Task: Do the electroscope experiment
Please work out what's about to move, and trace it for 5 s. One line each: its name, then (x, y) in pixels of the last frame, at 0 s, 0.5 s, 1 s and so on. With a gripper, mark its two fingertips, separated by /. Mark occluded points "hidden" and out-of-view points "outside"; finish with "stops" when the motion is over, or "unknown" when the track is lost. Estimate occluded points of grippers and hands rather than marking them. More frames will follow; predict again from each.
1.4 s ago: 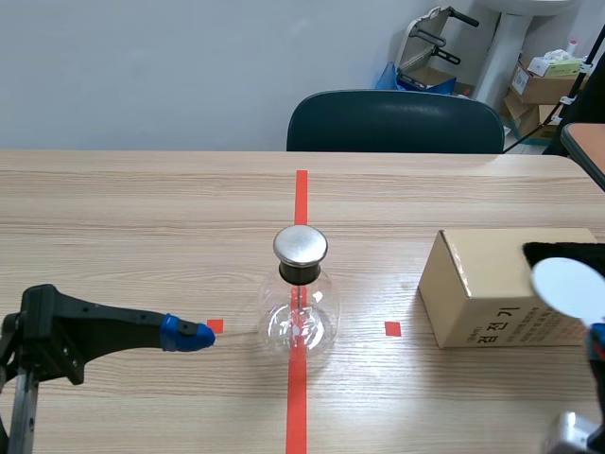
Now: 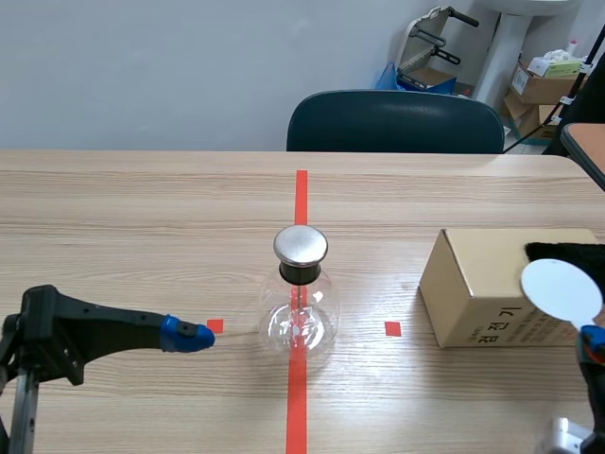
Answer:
white round paddle: (564, 292) (577, 272) (589, 253) (601, 233) (546, 220) (490, 206) (443, 197) (428, 204) (414, 211) (403, 216) (406, 215)
robot's left gripper: (208, 345)/(231, 449) (206, 337)/(230, 437) (220, 371)/(220, 371) (243, 343)/(243, 343) (247, 334)/(247, 334) (256, 347)/(256, 347) (260, 349)/(260, 349) (245, 350)/(245, 350) (252, 346)/(252, 346) (255, 333)/(255, 333) (246, 317)/(246, 317)
robot's right gripper: (593, 340)/(594, 339) outside outside outside (584, 200)/(585, 199) (486, 223)/(486, 222) (441, 242)/(441, 241) (411, 257)/(412, 256) (418, 256)/(418, 255) stops

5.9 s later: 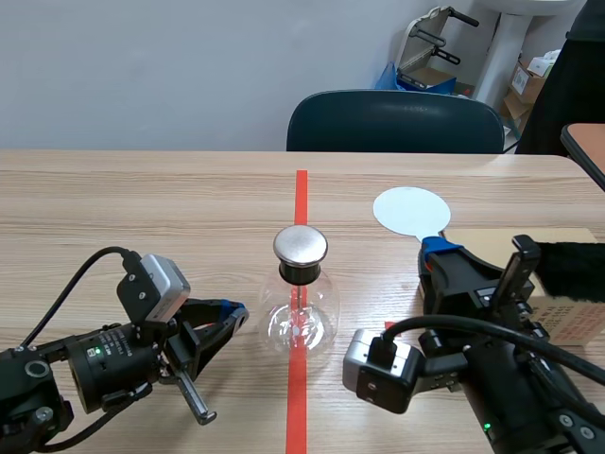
white round paddle: (413, 214) (413, 214) (413, 214) (413, 214) (413, 214) (412, 215) (412, 214) (397, 217) (377, 221) (332, 243) (307, 257)
robot's right gripper: (428, 254)/(428, 253) (428, 254)/(428, 253) (428, 254)/(428, 253) (428, 254)/(428, 253) (428, 254)/(428, 253) (428, 254)/(428, 253) (428, 253)/(428, 252) (428, 253)/(428, 252) (408, 257)/(409, 256) (355, 287)/(355, 286) (344, 295)/(344, 294)

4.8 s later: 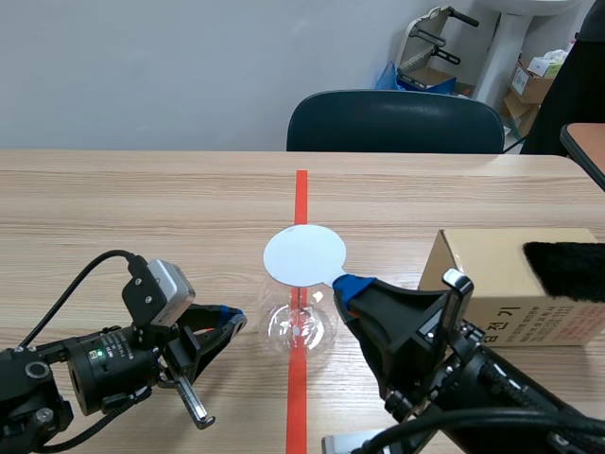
white round paddle: (307, 257) (307, 257) (331, 241) (418, 208) (392, 211) (361, 219) (320, 244) (318, 246) (323, 243) (389, 216) (444, 204)
robot's left gripper: (242, 317)/(242, 317) (242, 317)/(242, 317) (239, 323)/(239, 323) (238, 319)/(238, 319) (235, 324)/(235, 324) stops
robot's right gripper: (344, 295)/(344, 294) (344, 295)/(344, 294) (366, 278)/(366, 277) (437, 247)/(437, 245) (435, 248)/(436, 247) (386, 257)/(386, 256) (353, 282)/(353, 281) (353, 282)/(353, 281) (353, 282)/(353, 281) (410, 251)/(410, 250) (479, 237)/(480, 236)

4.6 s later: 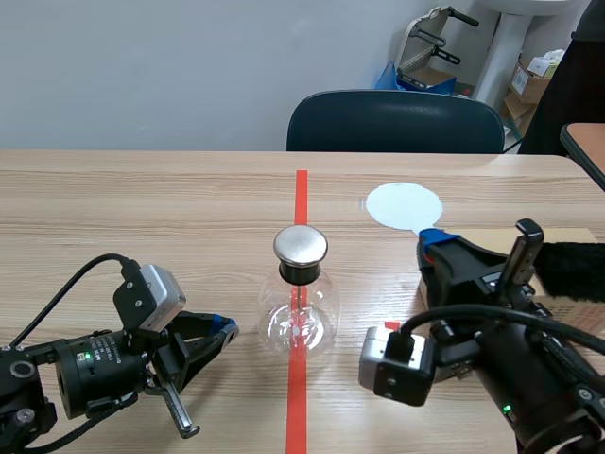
white round paddle: (406, 209) (454, 203) (474, 201) (474, 201) (474, 201) (474, 201) (460, 197) (406, 206) (334, 231) (314, 242) (312, 243)
robot's right gripper: (425, 246)/(425, 245) (482, 236)/(483, 235) (485, 236)/(485, 235) (485, 236)/(485, 235) (485, 236)/(485, 235) (485, 236)/(485, 235) (478, 236)/(479, 235) (428, 240)/(428, 239) (365, 268)/(365, 267) (349, 279)/(349, 278) (349, 279)/(349, 278)

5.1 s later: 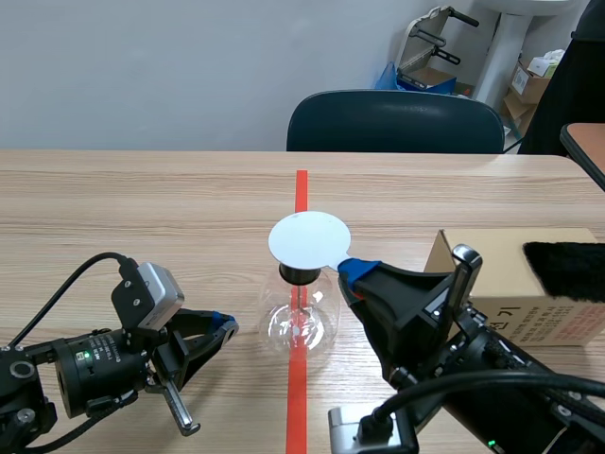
white round paddle: (312, 243) (312, 243) (312, 243) (312, 243) (312, 243) (322, 238) (361, 218) (447, 199) (463, 196) (402, 197) (330, 223)
robot's right gripper: (349, 279)/(349, 278) (349, 279)/(349, 278) (349, 279)/(349, 278) (349, 279)/(349, 278) (349, 279)/(349, 278) (349, 279)/(349, 278) (389, 254)/(389, 253) (464, 233)/(465, 232) (482, 231)/(483, 230) (424, 233)/(424, 232) (358, 259)/(358, 258)

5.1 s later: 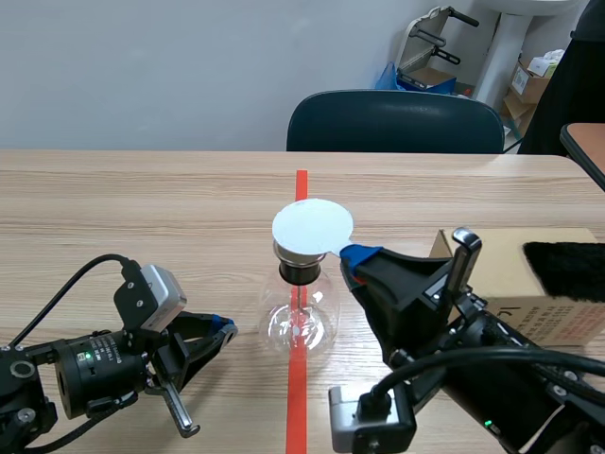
white round paddle: (316, 229) (310, 233) (347, 218) (406, 201) (462, 191) (448, 194) (375, 211) (320, 234) (310, 242) (340, 226) (366, 212)
robot's left gripper: (233, 327)/(233, 327) (233, 327)/(233, 327) (233, 327)/(233, 327) (233, 327)/(233, 327) (239, 330)/(239, 330) (226, 308)/(226, 308) (224, 308)/(224, 308) stops
robot's right gripper: (351, 265)/(351, 264) (346, 269)/(346, 268) (356, 262)/(356, 261) (430, 234)/(430, 232) (482, 225)/(482, 224) (466, 226)/(466, 225) (389, 248)/(389, 247) (351, 272)/(351, 271) (345, 276)/(345, 275) (345, 276)/(345, 275) (413, 239)/(413, 238)

